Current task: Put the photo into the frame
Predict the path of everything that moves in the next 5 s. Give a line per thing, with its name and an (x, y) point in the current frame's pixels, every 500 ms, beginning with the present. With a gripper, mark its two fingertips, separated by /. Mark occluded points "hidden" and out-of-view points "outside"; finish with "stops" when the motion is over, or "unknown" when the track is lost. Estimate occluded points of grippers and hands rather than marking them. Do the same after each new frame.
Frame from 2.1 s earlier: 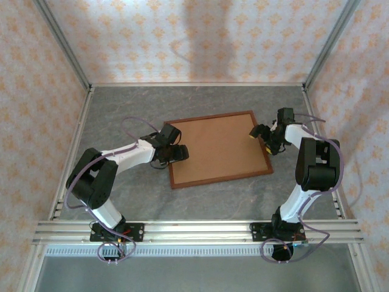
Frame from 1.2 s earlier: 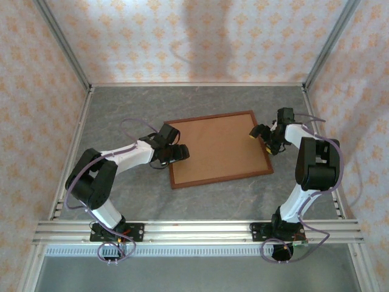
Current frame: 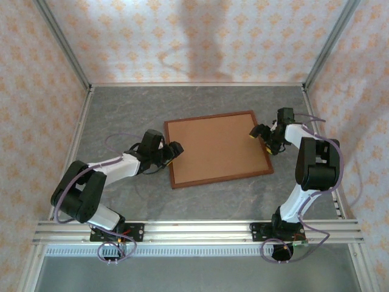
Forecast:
robot's left gripper: (174, 158)/(183, 150) (174, 159)/(183, 151) (175, 157)/(184, 150) (177, 155)/(186, 148) (177, 154)/(188, 149) (177, 158)/(189, 156) (177, 159)/(188, 154) (177, 161)/(187, 155) (178, 161)/(187, 154) (180, 160)/(188, 152) (181, 157)/(188, 150)

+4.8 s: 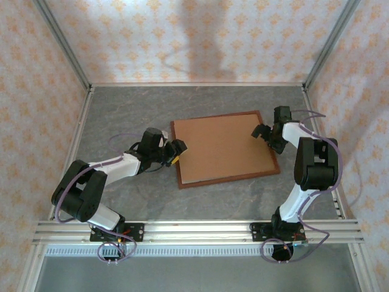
wooden picture frame: (222, 148) (222, 147) (223, 146) (222, 144) (218, 141) (215, 141) (213, 143) stops
brown backing board: (222, 147) (222, 147) (223, 145) (223, 139) (219, 131) (217, 131) (212, 133) (186, 110) (150, 84) (139, 84) (138, 84)
white photo sheet: (222, 148) hidden hidden (222, 144) (218, 141) (215, 141) (213, 143) stops
robot's left gripper: (180, 156)/(188, 148) (181, 159)/(189, 151) (182, 157)/(189, 149) (183, 143)/(187, 135) (191, 132)/(191, 124) (187, 138)/(190, 132) (183, 139)/(183, 138) (157, 116)/(157, 116) (122, 95)/(122, 95) (117, 94)/(117, 94) (116, 96)/(116, 95)
robot's right gripper: (254, 137)/(271, 148) (254, 135)/(270, 146) (256, 137)/(272, 147) (256, 137)/(273, 148) (249, 135)/(264, 147) (248, 135)/(264, 147) (252, 124)/(269, 135) (260, 113)/(279, 123) (192, 142)/(207, 143) (162, 151)/(173, 151) (162, 154)/(169, 154)

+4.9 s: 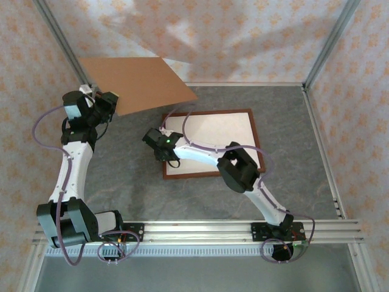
brown backing board: (139, 84) (137, 85) (137, 84) (137, 84) (137, 84) (137, 85) (140, 84) (152, 83) (164, 81) (176, 84) (186, 102)
robot's left gripper: (117, 96)/(117, 95) (115, 95)/(115, 95) (115, 95)/(115, 95) (115, 96)/(115, 95) (115, 96)/(115, 96) (115, 97)/(115, 96) (115, 97)/(115, 96) (116, 94)/(116, 93) (126, 101)/(126, 101) (143, 106)/(143, 105) (152, 121)/(152, 121)
robot's right gripper: (162, 154)/(170, 154) (163, 154)/(168, 154) (163, 154)/(167, 154) (163, 154)/(166, 154) (164, 154)/(165, 154) (163, 153)/(167, 153) (164, 157)/(173, 157) (186, 150)/(200, 148) (242, 100)/(255, 112) (238, 96)/(246, 110) (256, 92)/(263, 108)

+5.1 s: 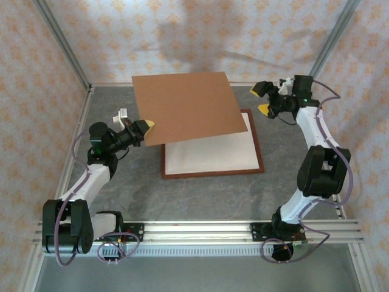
wooden picture frame: (210, 143) (210, 143) (210, 143) (210, 143) (210, 143) (210, 143) (210, 143) (205, 143) (203, 144) stops
brown backing board: (188, 106) (197, 112) (205, 121) (212, 131) (215, 134) (215, 132) (211, 132) (206, 138) (204, 140) stops
robot's left gripper: (154, 123)/(154, 123) (160, 127)/(160, 127) (164, 136)/(164, 136) (164, 151)/(166, 144) (148, 152)/(155, 144) (148, 153)/(155, 146) (148, 154)/(155, 146) (152, 154)/(161, 145) (151, 145)/(164, 138) stops
robot's right gripper: (251, 91)/(258, 106) (237, 107)/(243, 119) (247, 112)/(248, 117) (255, 115)/(255, 115) (257, 120)/(257, 120) (254, 116)/(254, 116) (250, 119)/(250, 119) (243, 131)/(246, 135) (239, 137)/(246, 143) (233, 136)/(245, 143) (235, 137)/(250, 143)

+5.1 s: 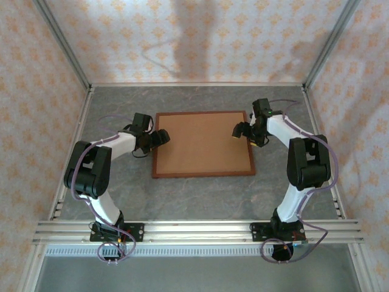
brown backing board: (202, 143) (202, 143) (202, 143) (202, 144) (201, 146) (201, 147) (201, 147) (201, 147) (201, 148) (200, 149) (200, 151)
robot's left gripper: (154, 146)/(167, 139) (153, 146)/(166, 139) (152, 142)/(165, 136) (152, 142)/(166, 136) (153, 144)/(166, 137) (153, 144)/(166, 137) (149, 142)/(162, 137) (147, 143)/(158, 140) (154, 141)/(156, 141) (151, 149)/(152, 148) (152, 148)/(152, 148)
robot's right gripper: (236, 137)/(251, 143) (242, 122)/(256, 129) (232, 111)/(244, 116) (231, 113)/(243, 118) (231, 116)/(242, 120) (231, 121)/(245, 125) (241, 132)/(256, 137) (244, 132)/(256, 137) (246, 126)/(258, 131) (245, 129)/(254, 131) (243, 134)/(250, 136)

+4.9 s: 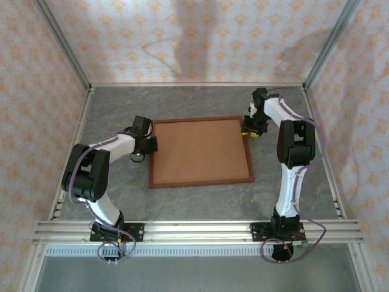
robot's right gripper: (244, 134)/(251, 135) (242, 134)/(249, 136) (241, 135)/(248, 136) (239, 136)/(247, 136) (236, 135)/(245, 135) (248, 151)/(256, 152) (248, 156)/(256, 157) (246, 157)/(253, 158) (243, 158)/(250, 159) (241, 157)/(250, 157) (242, 138)/(251, 140)

